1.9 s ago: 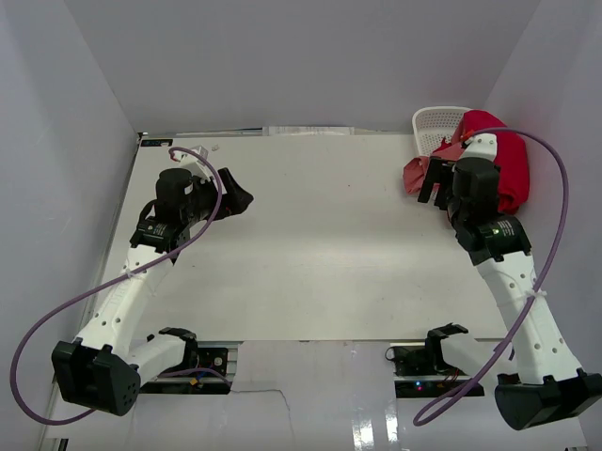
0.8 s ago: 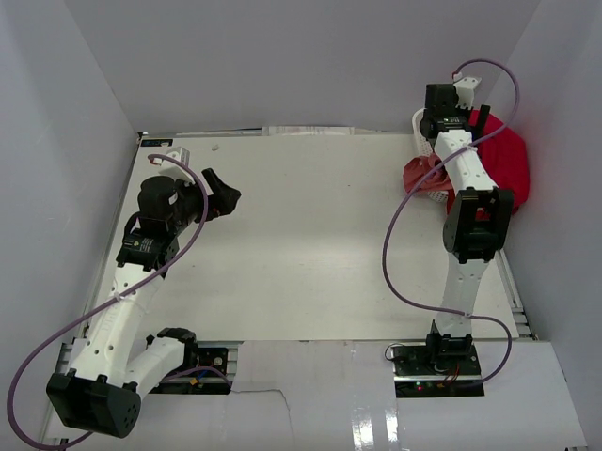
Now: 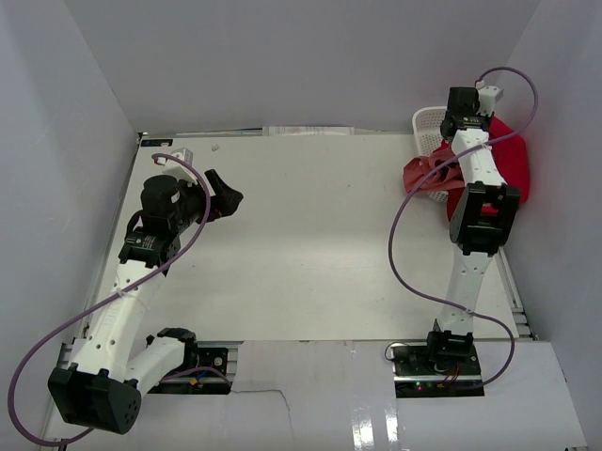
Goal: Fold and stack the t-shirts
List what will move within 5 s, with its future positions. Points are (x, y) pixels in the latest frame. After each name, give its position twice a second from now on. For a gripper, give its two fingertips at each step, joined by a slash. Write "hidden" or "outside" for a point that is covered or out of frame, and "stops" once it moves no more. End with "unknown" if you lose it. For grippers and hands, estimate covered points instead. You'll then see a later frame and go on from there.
salmon pink t-shirt: (442, 167) (443, 165) (443, 165) (443, 165) (445, 162) (437, 152) (425, 151) (405, 167) (387, 190) (377, 204) (366, 209)
bright red t-shirt: (492, 159) (494, 166) (493, 162) (494, 164) (494, 164) (468, 142) (449, 132) (434, 141) (419, 161) (409, 174) (403, 185)
robot's left gripper: (215, 200)/(242, 194) (215, 200)/(241, 194) (215, 201)/(242, 195) (215, 203)/(242, 196) (218, 210)/(245, 202) (218, 209)/(244, 202) (226, 204)/(251, 198) (297, 211)/(308, 202) (350, 193)/(352, 192) (371, 199)/(368, 204) (363, 189)/(363, 189)
robot's right gripper: (484, 144)/(484, 144) (442, 73)/(443, 73) (442, 123)/(477, 129) (488, 132)/(520, 141) (495, 157)/(496, 157) (469, 126)/(470, 127) (456, 108)/(457, 108) (435, 120)/(437, 120) (420, 134)/(421, 134) (412, 148)/(413, 148) (420, 124)/(422, 124)

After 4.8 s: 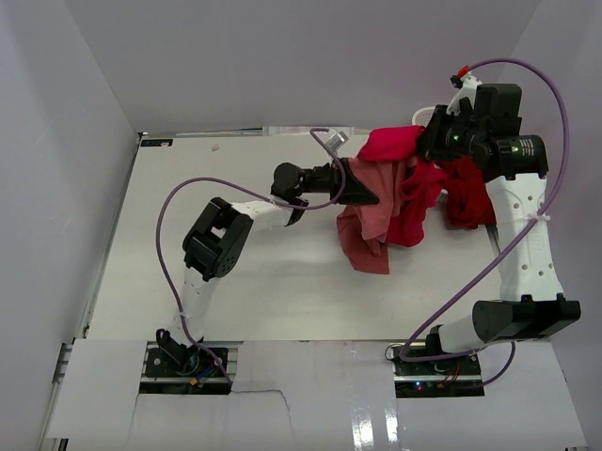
salmon pink t-shirt: (373, 211) (359, 207) (345, 203) (336, 201) (331, 202) (327, 206) (291, 207) (245, 209) (247, 211) (274, 202) (295, 201)
bright red t-shirt: (404, 181) (402, 189) (401, 196) (398, 199) (396, 200) (398, 193) (426, 174) (462, 164) stops
robot's left gripper: (378, 199)/(378, 199) (337, 171)/(337, 171) (322, 177)/(322, 177) (313, 175)/(313, 175) (304, 170)/(304, 170) (302, 174)/(302, 174) (252, 178)/(252, 178) (233, 184)/(233, 184) (242, 190)/(242, 190) (273, 179)/(273, 179) (288, 132)/(291, 131)
robot's right gripper: (412, 146)/(414, 146) (416, 120)/(417, 120) (453, 98)/(453, 98) (408, 155)/(431, 160) (403, 194)/(426, 199) (402, 202)/(402, 202) (473, 116)/(474, 116) (491, 132)/(493, 133) (417, 148)/(446, 153) (347, 211)/(372, 207) (347, 209)/(371, 201)

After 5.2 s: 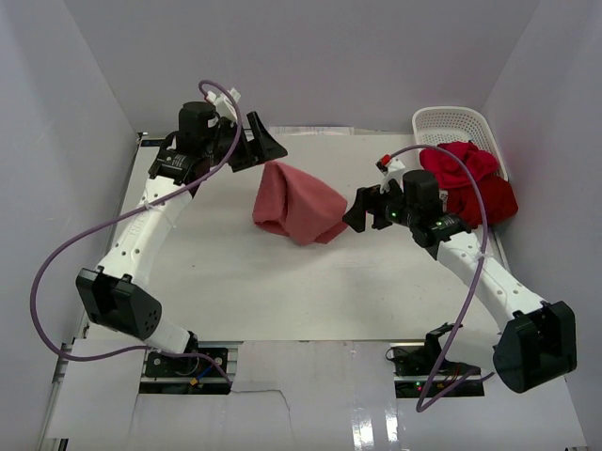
salmon pink t-shirt: (299, 205) (291, 221) (284, 223) (318, 243) (337, 254) (338, 255) (338, 255) (336, 255) (306, 263) (291, 248) (286, 240)
robot's left gripper: (266, 158)/(287, 151) (232, 171)/(259, 162) (221, 181)/(249, 172) (215, 184)/(243, 174) (223, 191)/(249, 181) (225, 194)/(251, 184) (224, 196)/(251, 186) (214, 193)/(241, 182) (194, 196)/(219, 180) stops
robot's right gripper: (343, 217)/(366, 210) (304, 244)/(325, 234) (275, 231)/(275, 231) (358, 180)/(376, 179) (323, 236)/(350, 226) (316, 273)/(341, 258) (309, 270)/(329, 258) (315, 266)/(316, 265) (262, 220)/(262, 220) (352, 180)/(352, 180) (326, 231)/(354, 221)

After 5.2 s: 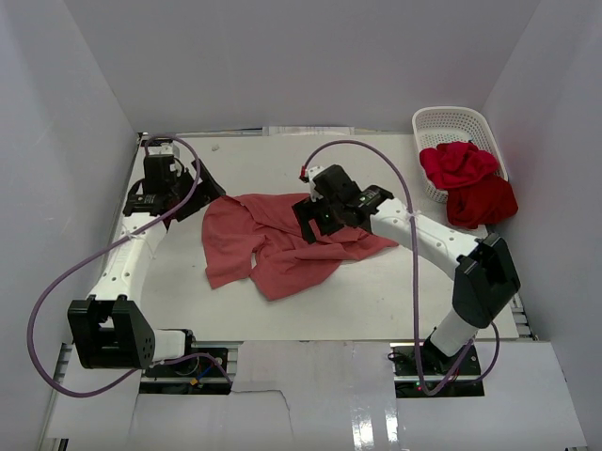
salmon pink t-shirt: (287, 241) (287, 241) (289, 241) (296, 240) (319, 241) (347, 253) (325, 287) (322, 289) (322, 289) (322, 289) (326, 281)
robot's left gripper: (199, 207)/(223, 191) (188, 217)/(209, 197) (195, 236)/(215, 215) stops
robot's right gripper: (305, 236)/(329, 222) (269, 225)/(290, 209) (260, 220)/(277, 206) (274, 218)/(274, 218) (353, 193)/(354, 193) (377, 252)/(377, 252) (331, 275)/(352, 267) (305, 232)/(325, 221) (297, 214)/(314, 204) (303, 212)/(316, 206) (314, 207)/(314, 207)

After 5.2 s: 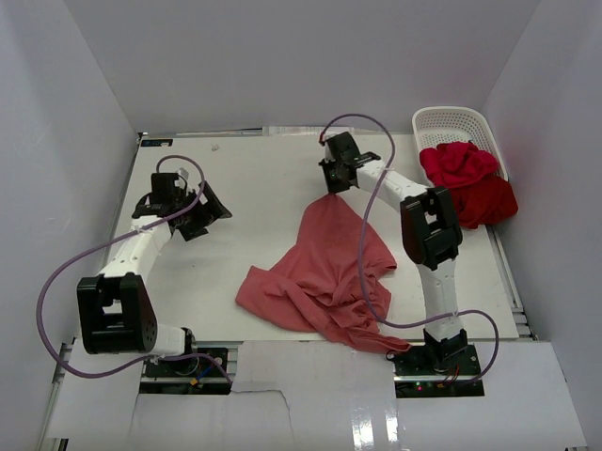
salmon pink t-shirt: (327, 278) (350, 244) (349, 243) (349, 245) (349, 246) (349, 246) (349, 246) (339, 231) (323, 200) (314, 184) (317, 219)
robot's left gripper: (208, 230)/(231, 214) (263, 208)/(288, 205) (287, 194)/(313, 195) (287, 196)/(310, 197) (296, 202)/(317, 205) (302, 203)/(311, 205) (307, 204)/(307, 204) (291, 190)/(291, 190) (217, 142)/(217, 142) (204, 105)/(204, 105) (139, 140)/(139, 140)
robot's right gripper: (331, 190)/(331, 190) (376, 134)/(376, 134) (371, 125)/(371, 125) (369, 144)/(369, 144) (369, 148)/(369, 148) (369, 149)/(369, 149) (369, 150)/(369, 150) (384, 151)/(384, 151) (400, 140)/(400, 140) (421, 107)/(421, 107) (465, 166)/(465, 166)

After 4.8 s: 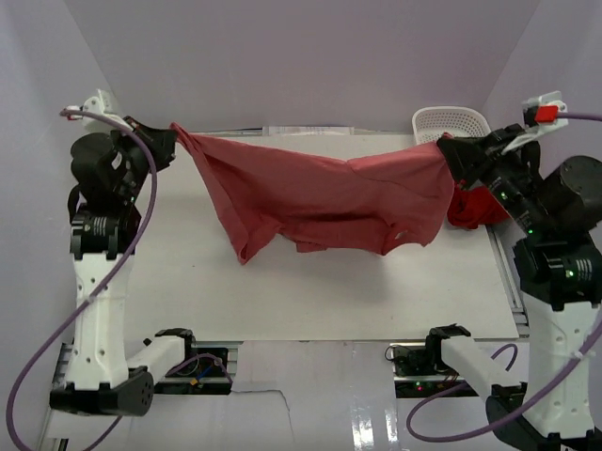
salmon pink t-shirt: (317, 195) (317, 244) (302, 282) (297, 292) (293, 300) (293, 300) (293, 300) (293, 300) (293, 295) (292, 244) (292, 165)
robot's left gripper: (172, 129)/(172, 129) (120, 138)/(120, 138) (201, 160)/(201, 160) (234, 218)/(234, 218) (229, 188)/(245, 179) (234, 187)/(254, 180) (224, 203)/(245, 199) (230, 208)/(241, 206) (236, 202)/(236, 202) (218, 165)/(218, 165) (188, 95)/(188, 95)
robot's right gripper: (442, 136)/(442, 136) (506, 191)/(506, 191) (414, 184)/(414, 184) (405, 230)/(405, 230) (405, 227)/(405, 227) (405, 227)/(405, 227) (404, 227)/(404, 227) (404, 228)/(404, 228) (398, 223)/(398, 223) (380, 145)/(380, 145) (394, 82)/(394, 82)

